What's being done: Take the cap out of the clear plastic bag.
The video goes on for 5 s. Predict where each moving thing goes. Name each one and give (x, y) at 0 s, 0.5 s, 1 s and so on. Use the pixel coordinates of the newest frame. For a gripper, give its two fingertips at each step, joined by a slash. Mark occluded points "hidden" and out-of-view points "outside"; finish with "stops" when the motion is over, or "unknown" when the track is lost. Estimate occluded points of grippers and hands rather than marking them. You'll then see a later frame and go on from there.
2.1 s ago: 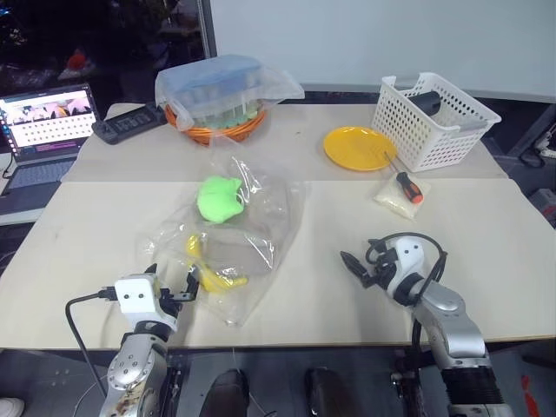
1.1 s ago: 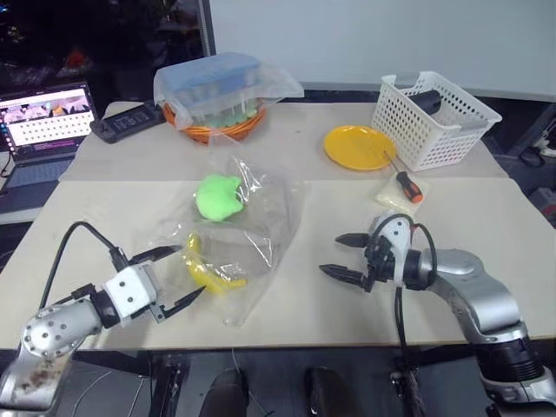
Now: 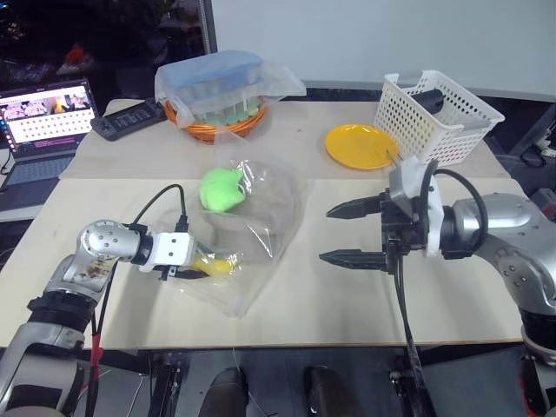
yellow banana: (202, 263) (197, 271) (186, 233) (139, 200) (76, 222) (67, 232) (63, 232) (65, 231) (59, 232) (56, 232) (61, 231)
green plush toy: (222, 189) (218, 187) (219, 186) (219, 186) (217, 186) (215, 186) (218, 184) (203, 178) (145, 165) (93, 164) (67, 204)
clear plastic bag: (236, 226) (230, 225) (230, 224) (231, 223) (229, 223) (227, 223) (226, 222) (227, 221) (220, 220) (217, 219) (225, 217)
beige cap: (251, 215) (246, 214) (246, 213) (247, 213) (244, 213) (242, 212) (241, 212) (242, 211) (236, 209) (232, 208) (237, 206)
left gripper: (214, 255)/(211, 275) (201, 266)/(202, 283) (187, 228)/(189, 249) (145, 191)/(148, 212) (97, 203)/(101, 215) (118, 205)/(132, 214) (176, 190)/(198, 201) (193, 171)/(209, 180) (141, 161)/(154, 177) (93, 160)/(103, 180) (61, 192)/(69, 199)
right gripper: (319, 255)/(326, 215) (317, 251)/(325, 211) (313, 249)/(320, 210) (309, 248)/(315, 210) (310, 244)/(317, 206) (299, 234)/(306, 195) (282, 223)/(286, 183) (284, 224)/(290, 184) (284, 222)/(291, 183) (283, 221)/(291, 182) (277, 224)/(286, 184)

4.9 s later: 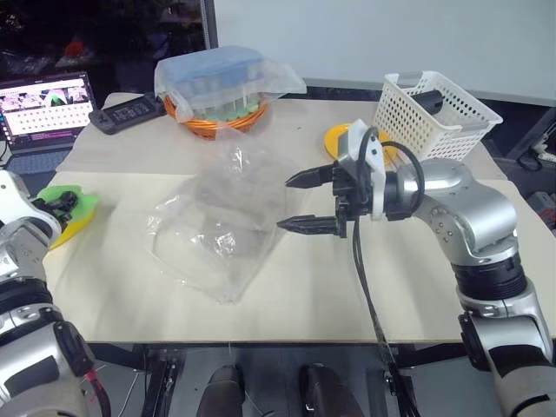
yellow banana: (63, 231) (55, 231) hidden (63, 227) (64, 225) (67, 223) (69, 222) (59, 229) (60, 227) (61, 227) hidden
green plush toy: (68, 203) (63, 208) (36, 193) (42, 188) (47, 186) (54, 185) (56, 184) (44, 191) stops
clear plastic bag: (226, 217) (221, 217) (221, 217) (224, 216) (243, 200) (268, 175) (285, 175) (282, 184) (275, 196) (270, 200) (270, 201)
beige cap: (238, 206) (232, 207) (232, 207) (236, 205) (253, 191) (275, 171) (291, 176) (292, 186) (287, 195) (282, 199) (282, 200)
left gripper: (69, 194)/(76, 202) (26, 187)/(41, 188) (131, 195)/(153, 235) (177, 194)/(175, 217) (206, 180)/(207, 190) (231, 153)/(235, 163) (282, 165)/(294, 178) (280, 193)/(286, 199) (248, 206)/(249, 211) (243, 194)/(239, 205) (227, 191)/(217, 221)
right gripper: (276, 224)/(285, 184) (280, 225)/(288, 185) (275, 225)/(283, 186) (285, 227)/(296, 188) (297, 234)/(311, 196) (313, 247)/(329, 209) (321, 248)/(340, 211) (310, 256)/(330, 222) (286, 271)/(304, 235) (283, 281)/(299, 245) (285, 281)/(301, 246)

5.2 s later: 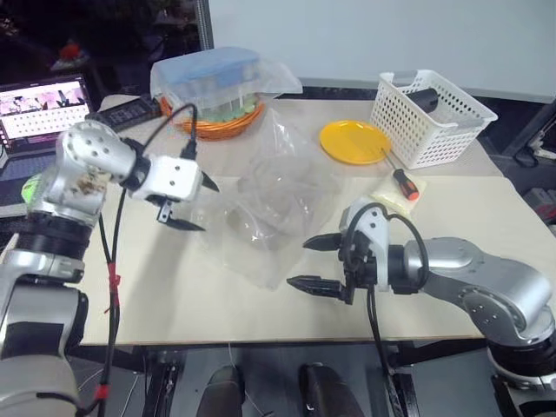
yellow banana: hidden (61, 227) (64, 227) (60, 231) (54, 235) (56, 234) (58, 232) (59, 231) (61, 229) (60, 229) (56, 232)
green plush toy: (47, 190) (47, 190) (50, 191) (45, 195) (38, 199) (41, 197) (44, 195) (45, 194) (47, 193) (46, 193) (42, 195)
clear plastic bag: (270, 202) (277, 201) (280, 200) (271, 176) (235, 147) (228, 166) (243, 188) (251, 191) (257, 194) (262, 191) (269, 187)
beige cap: (282, 200) (286, 198) (287, 197) (277, 171) (242, 140) (232, 156) (242, 175) (246, 176) (250, 178) (256, 177) (263, 175)
left gripper: (219, 191)/(206, 230) (252, 220)/(238, 253) (261, 226)/(254, 243) (251, 192)/(252, 199) (229, 160)/(233, 165) (231, 178)/(236, 182) (245, 191)/(250, 194) (243, 189)/(247, 193) (235, 190)/(238, 195) (248, 171)/(251, 176) (271, 156)/(275, 160)
right gripper: (286, 281)/(302, 246) (287, 276)/(303, 242) (288, 273)/(305, 239) (289, 272)/(306, 237) (289, 270)/(306, 235) (288, 268)/(305, 233) (286, 267)/(303, 232) (283, 272)/(300, 237) (281, 281)/(297, 247) (260, 266)/(279, 247) (255, 229)/(270, 228)

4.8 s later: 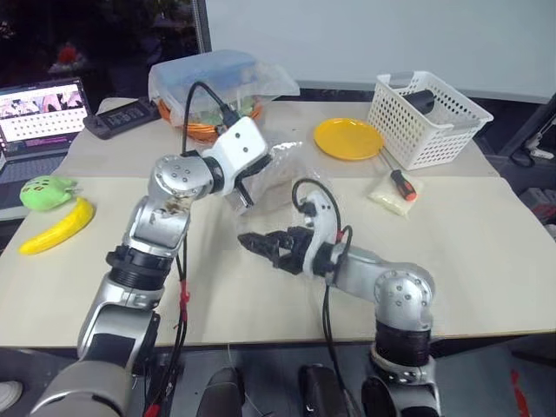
yellow banana: (60, 229) (51, 236) (49, 238) (44, 239) (46, 239) (50, 237) (58, 232) (66, 228) (58, 232) (61, 228) (54, 235)
green plush toy: (46, 193) (36, 199) (32, 200) (29, 202) (30, 201) (33, 200) (42, 195) (51, 191) (43, 195) (45, 189) (38, 198)
clear plastic bag: (269, 188) (268, 187) (266, 186) (264, 185) (258, 194) (249, 215) (288, 190) (327, 165) (334, 211) (300, 236) (280, 250)
beige cap: (264, 175) (261, 175) (259, 175) (258, 175) (270, 194) (291, 228) (361, 144) (430, 61) (553, 317) (300, 165) (295, 189)
left gripper: (268, 154)/(272, 158) (275, 159)/(279, 163) (277, 162)/(280, 166) (276, 169)/(279, 173) (280, 179)/(283, 183) (288, 198)/(290, 202) (286, 197)/(288, 202) (284, 195)/(287, 201) (275, 202)/(278, 206) (270, 203)/(273, 208) (270, 208)/(273, 212)
right gripper: (238, 237)/(258, 236) (280, 216)/(288, 215) (266, 201)/(275, 198) (259, 193)/(274, 184) (277, 211)/(288, 204) (311, 248)/(317, 247) outside outside outside (327, 168)/(334, 166) (321, 221)/(327, 218)

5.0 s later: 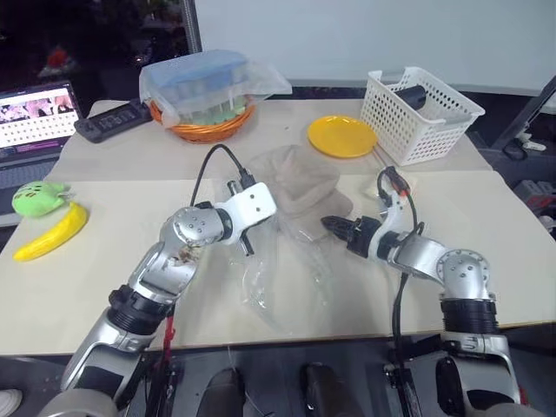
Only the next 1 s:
left gripper: (270, 208)/(273, 212) (211, 216)/(234, 220) (136, 215)/(183, 214)
right gripper: (321, 221)/(327, 218) (354, 216)/(373, 215) (394, 216)/(427, 217)

